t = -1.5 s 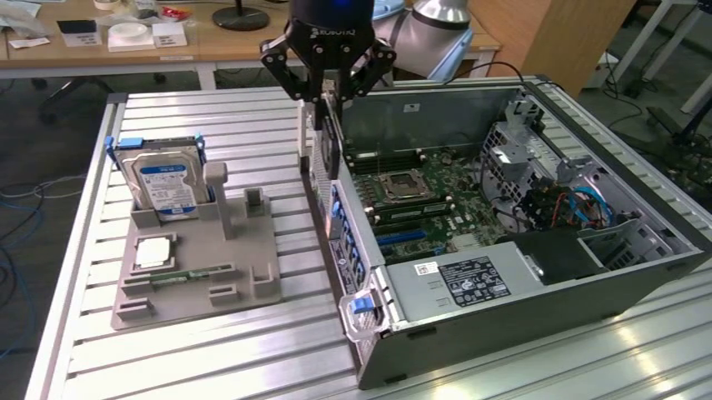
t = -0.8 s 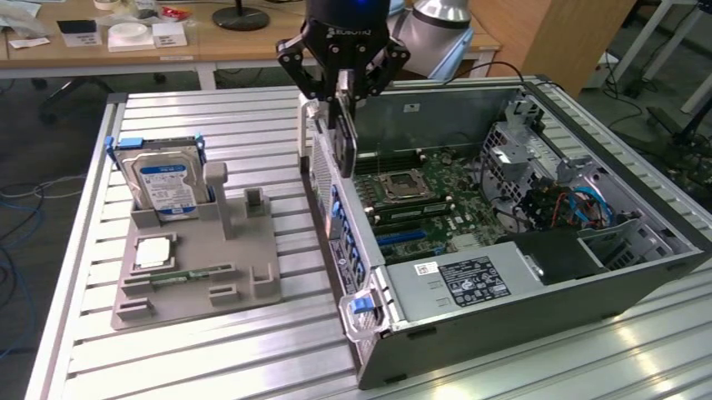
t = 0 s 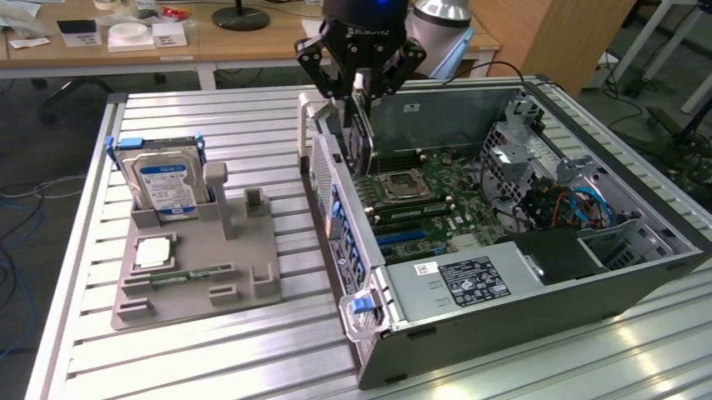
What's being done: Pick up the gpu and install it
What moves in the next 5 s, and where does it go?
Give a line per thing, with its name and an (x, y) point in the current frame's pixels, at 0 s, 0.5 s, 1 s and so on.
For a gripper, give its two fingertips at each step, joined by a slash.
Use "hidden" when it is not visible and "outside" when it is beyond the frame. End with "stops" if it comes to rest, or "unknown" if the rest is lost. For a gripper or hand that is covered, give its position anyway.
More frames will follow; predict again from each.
graphics card: (358, 127) (367, 126) (375, 125) (384, 123) (393, 122) (402, 121) (409, 119) (417, 118) (424, 117) (431, 116) (439, 114)
gripper: (359, 122)/(345, 123) (367, 121)/(354, 122) (376, 120)/(363, 121) (384, 119)/(371, 120) (393, 119)/(379, 119) (401, 118)/(388, 118) (409, 117)/(396, 118) (416, 116)/(403, 117) (423, 115)/(410, 116) (430, 115)/(418, 115) (437, 114)/(425, 115)

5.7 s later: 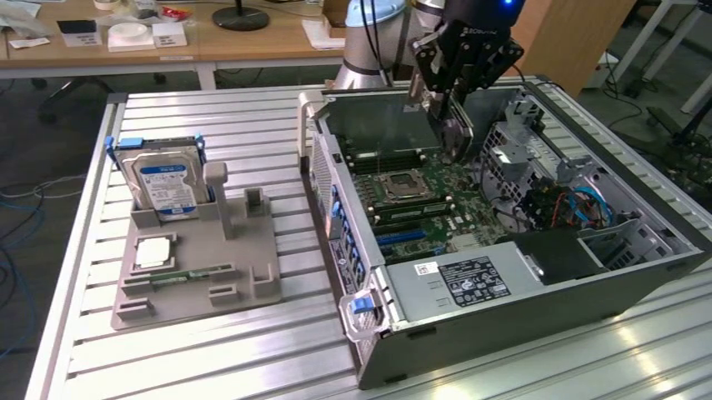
graphics card: (448, 113) (458, 112) (465, 111) (473, 110) (481, 110) (486, 109) (488, 109) (491, 109) (494, 108) (497, 108) (501, 107)
gripper: (448, 113)/(436, 114) (457, 112)/(445, 113) (467, 111)/(455, 112) (476, 110)/(464, 111) (484, 110)/(473, 110) (491, 109)/(480, 110) (493, 109)/(482, 110) (493, 109)/(482, 110) (496, 109)/(485, 109) (501, 108)/(490, 109) (504, 108)/(493, 109)

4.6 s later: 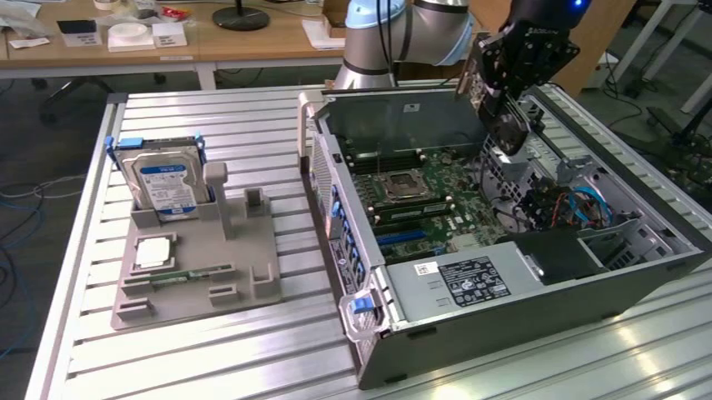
graphics card: (497, 108) (502, 107) (506, 107) (510, 106) (514, 106) (517, 106) (519, 107) stops
gripper: (502, 108)/(491, 109) (504, 108)/(493, 109) (507, 108)/(496, 108) (514, 107)/(503, 108) (522, 106)/(511, 107) (525, 106)/(515, 107) (528, 109)/(517, 109) stops

